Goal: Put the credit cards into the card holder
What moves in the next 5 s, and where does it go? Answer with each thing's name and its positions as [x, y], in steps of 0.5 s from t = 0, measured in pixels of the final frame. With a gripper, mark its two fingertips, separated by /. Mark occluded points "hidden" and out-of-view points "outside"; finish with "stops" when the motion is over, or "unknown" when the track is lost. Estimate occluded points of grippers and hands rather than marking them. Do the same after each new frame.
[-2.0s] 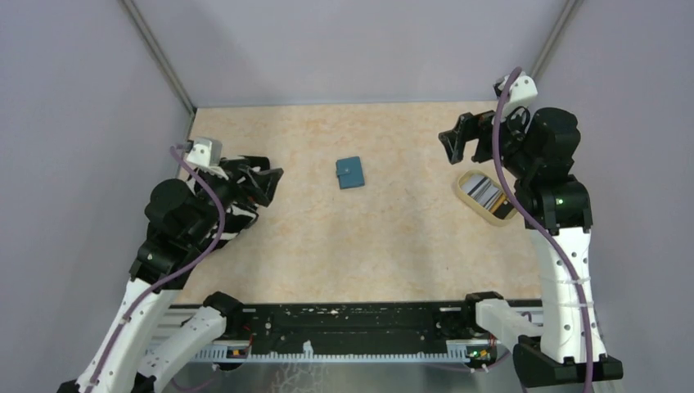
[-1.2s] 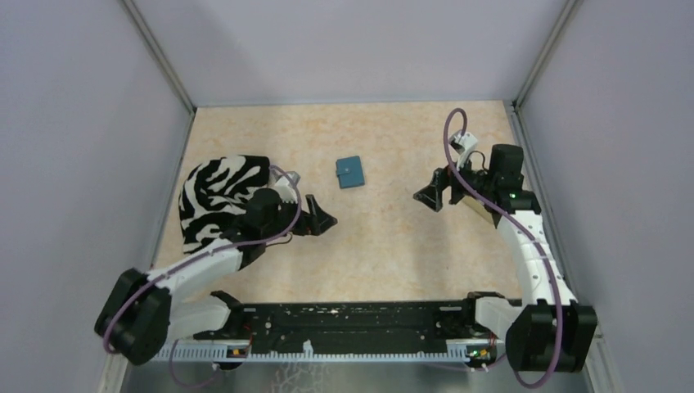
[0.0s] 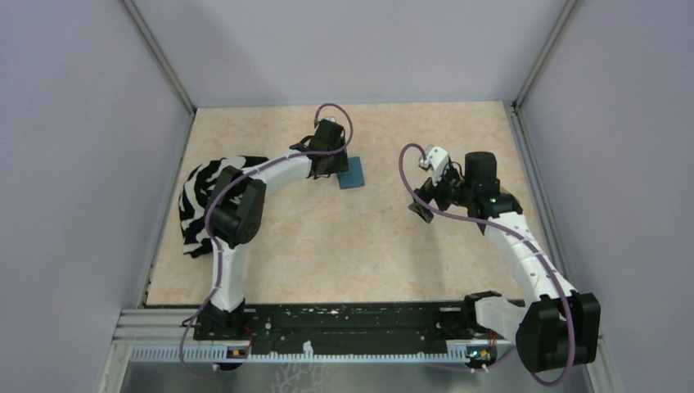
blue card holder: [350, 173] [351, 174] [361, 199] [369, 233] [370, 233] [369, 234] [368, 234] [368, 235] [367, 235] [366, 242] [366, 247]
robot's left gripper: [331, 168]/[345, 166] [338, 169]/[346, 168] [347, 192]/[347, 192] [357, 223]/[357, 223] [356, 223]/[356, 223] [347, 218]/[359, 220] [343, 237]/[356, 239] [330, 231]/[348, 234] [337, 232]/[352, 250] [355, 234]/[360, 253] [360, 239]/[364, 250]
robot's right gripper: [409, 206]/[428, 182] [408, 209]/[426, 184] [386, 228]/[400, 207] [377, 222]/[391, 219] [377, 224]/[387, 225] [373, 225]/[381, 226] [371, 225]/[379, 226] [371, 225]/[379, 226] [373, 226]/[378, 226] [371, 233]/[372, 233] [369, 235]/[370, 235]

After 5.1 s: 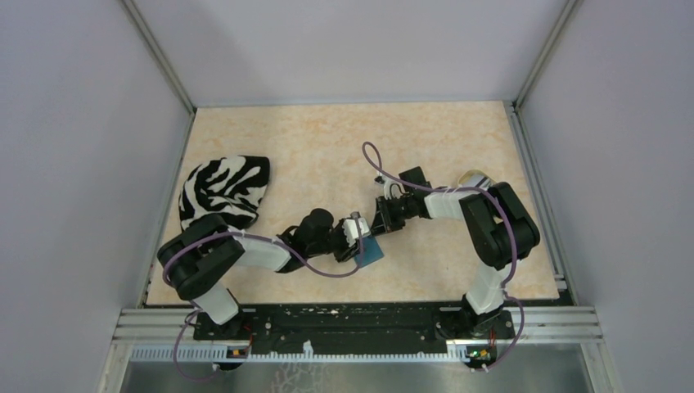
blue card holder: [365, 249] [365, 247] [369, 243] [371, 243] [371, 249] [372, 253] [371, 242] [369, 228] [369, 223] stops
robot's left gripper: [361, 239]/[365, 249] [359, 246]/[359, 246] [346, 256]/[352, 267] [333, 232]/[344, 253] [348, 249]/[350, 269] [357, 256]/[357, 258] [356, 249]/[356, 249] [363, 228]/[363, 228] [360, 228]/[360, 228] [360, 229]/[360, 229] [341, 231]/[348, 231]
robot's right gripper: [369, 235]/[370, 235] [370, 235]/[371, 235] [374, 229]/[374, 228] [375, 228]/[375, 226] [374, 241]/[374, 238] [374, 243]/[374, 241] [377, 235]/[382, 210] [369, 236]/[376, 208] [369, 226]/[379, 204] [372, 221]/[377, 211] [383, 212]/[383, 212]

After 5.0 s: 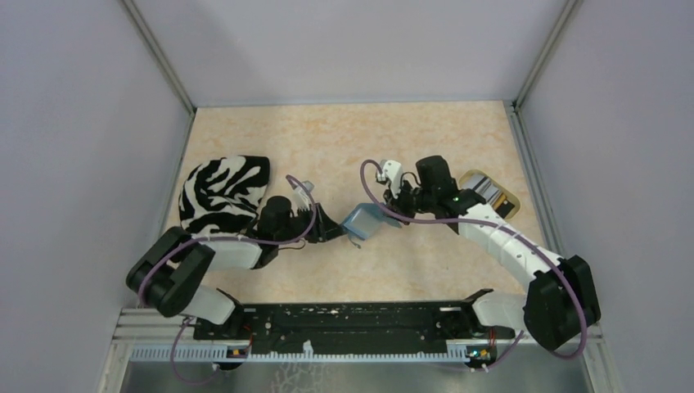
blue card holder: [371, 220] [383, 220] [392, 220] [398, 219] [397, 220] [396, 220] [396, 220] [396, 219] [398, 219] stops
robot's left gripper: [340, 231]/[347, 231] [341, 232]/[349, 234] [351, 230]/[355, 231] [375, 217]/[382, 217] [380, 214]/[389, 214] [388, 212]/[396, 211] [398, 212]/[404, 211] [404, 209]/[409, 207] [408, 204]/[411, 202] [409, 201]/[412, 198] [409, 198]/[412, 196]
robot's right gripper: [383, 212]/[383, 212] [394, 213]/[395, 212] [404, 212]/[415, 204] [410, 209]/[418, 203] [409, 210]/[416, 204] [405, 213]/[413, 207] [407, 213]/[419, 207] [410, 210]/[427, 199] [407, 210]/[422, 196] [410, 211]/[425, 199] [419, 208]/[421, 207]

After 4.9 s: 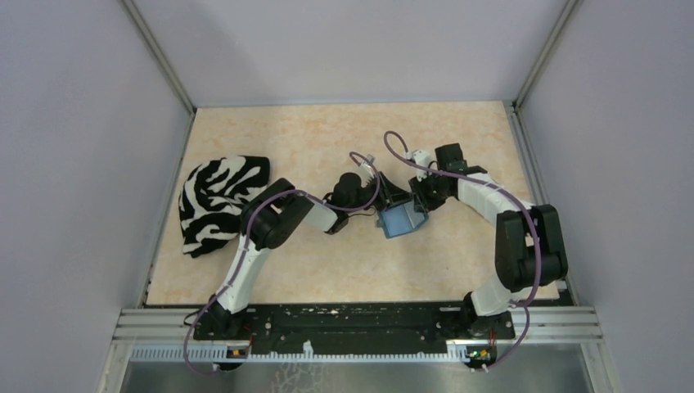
blue card holder: [402, 218] [399, 221] [391, 224] [388, 225] [389, 225] [388, 224] [387, 225] [387, 226] [390, 226] [382, 230] [381, 227]
robot's left gripper: [410, 198]/[413, 196] [397, 205]/[401, 204] [382, 218]/[387, 218] [371, 218]/[377, 219] [370, 219]/[376, 220] [366, 223]/[373, 224] [363, 221]/[368, 223] [351, 235]/[363, 237] [352, 231]/[366, 233] [334, 235]/[357, 241] [356, 245]/[363, 247]
robot's right gripper: [416, 209]/[420, 206] [412, 212]/[413, 212] [401, 213]/[401, 213] [398, 215]/[408, 214] [405, 212]/[416, 203] [409, 206]/[418, 198] [386, 209]/[389, 203] [395, 225]/[396, 225] [398, 223]/[399, 223] [380, 234]/[380, 233] [376, 231]/[377, 230]

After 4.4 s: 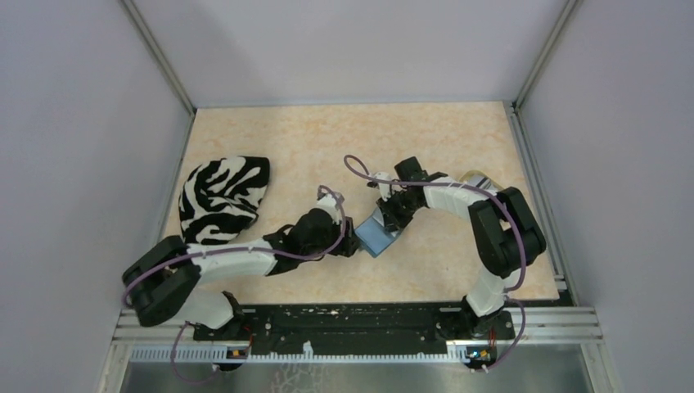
blue card holder: [382, 230] [381, 228] [380, 226] [380, 223] [379, 221] [378, 219] [380, 214] [386, 211] [392, 209] stops
robot's left gripper: [343, 236]/[361, 240] [345, 244]/[354, 247] [375, 235]/[383, 236] [385, 220]/[390, 221] [376, 209]/[383, 213] [345, 233]/[357, 235] [357, 216]/[365, 218] [382, 194]/[383, 195] [374, 184]/[382, 194] [328, 192]/[338, 198] [303, 207]/[319, 216]
robot's right gripper: [385, 231]/[386, 231] [376, 233]/[377, 231] [385, 225]/[387, 223] [396, 206]/[398, 204] [417, 169]/[437, 151] [424, 185]/[441, 174] [424, 183]/[439, 170] [424, 186]/[440, 173] [412, 217]/[425, 191] [396, 206]/[409, 181] [401, 198]/[407, 189]

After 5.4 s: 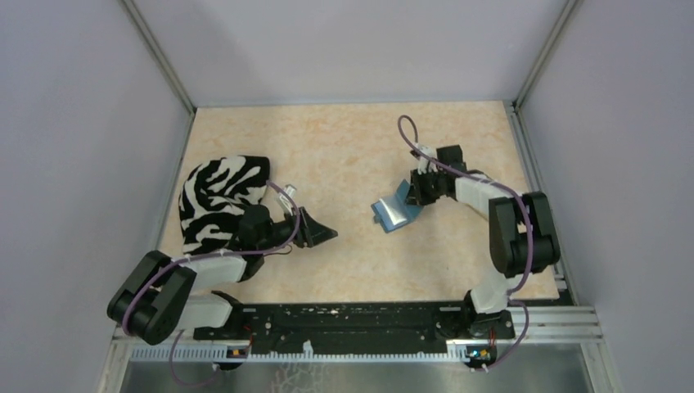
blue card holder: [398, 208] [386, 213] [375, 219] [373, 221] [373, 222] [373, 223] [373, 223] [372, 223] [371, 224] [374, 224] [377, 225]
robot's left gripper: [329, 231]/[337, 232] [347, 207]/[358, 207] [356, 207]/[367, 204] [353, 210]/[367, 208] [361, 213]/[375, 212] [355, 206]/[371, 207] [353, 205]/[367, 206] [359, 213]/[370, 214] [376, 215]/[385, 215] [386, 213]/[391, 212] [387, 213]/[392, 211]
robot's right gripper: [404, 203]/[404, 203] [387, 207]/[388, 207] [380, 214]/[382, 215] [379, 216]/[382, 217] [379, 217]/[382, 218] [378, 216]/[382, 218] [378, 216]/[382, 218] [377, 216]/[383, 218] [390, 197]/[400, 194] [385, 215]/[386, 209] [392, 226]/[392, 225]

